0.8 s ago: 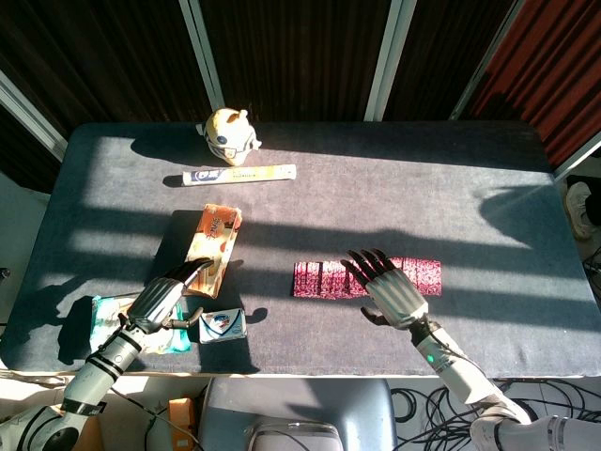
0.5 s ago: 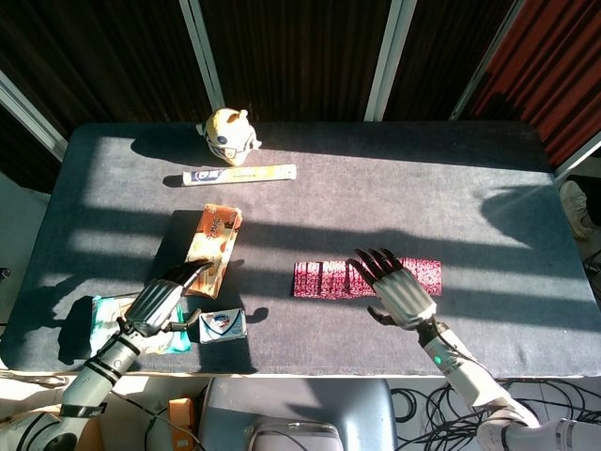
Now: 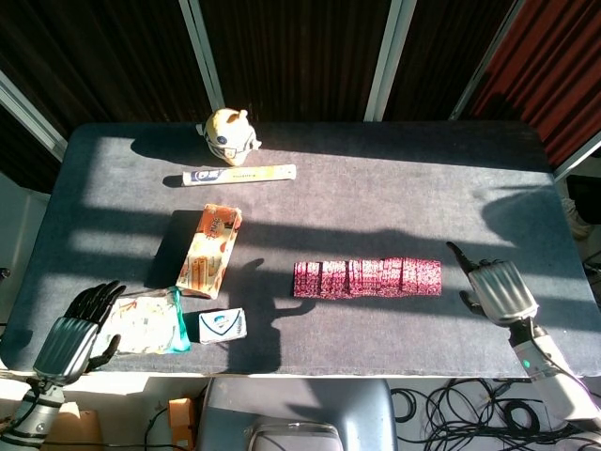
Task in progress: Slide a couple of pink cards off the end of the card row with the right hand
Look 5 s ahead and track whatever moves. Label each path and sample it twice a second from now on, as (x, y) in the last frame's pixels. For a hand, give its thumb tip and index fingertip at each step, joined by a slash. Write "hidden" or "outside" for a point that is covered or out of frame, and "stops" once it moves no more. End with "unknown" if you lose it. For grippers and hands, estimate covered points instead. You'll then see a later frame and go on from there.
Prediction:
pink patterned playing card: (428, 277) (428, 277) (428, 277) (435, 278) (450, 283) (472, 295) (474, 298) hidden (474, 298) stops
pink patterned playing card: (427, 277) (427, 277) (427, 277) (428, 277) (429, 277) (429, 277) (429, 277) (430, 276) (437, 266) (459, 254) (459, 254)
left robot hand: (118, 335)/(126, 287) (110, 347)/(116, 299) (104, 357)/(109, 308) (104, 359)/(109, 309) (103, 361)/(110, 311) (103, 360)/(110, 311) (102, 358)/(108, 309) (100, 359)/(106, 309) (100, 359)/(106, 309) (101, 358)/(107, 308) (95, 349)/(98, 298)
right robot hand: (461, 292)/(447, 242) (456, 298)/(440, 259) (451, 303)/(434, 274) (458, 307)/(442, 281) (473, 313)/(457, 287) (489, 322)/(473, 293) (464, 304)/(447, 276) (451, 300)/(437, 274) (457, 293)/(443, 267) (481, 279)/(471, 252) (492, 267)/(483, 230)

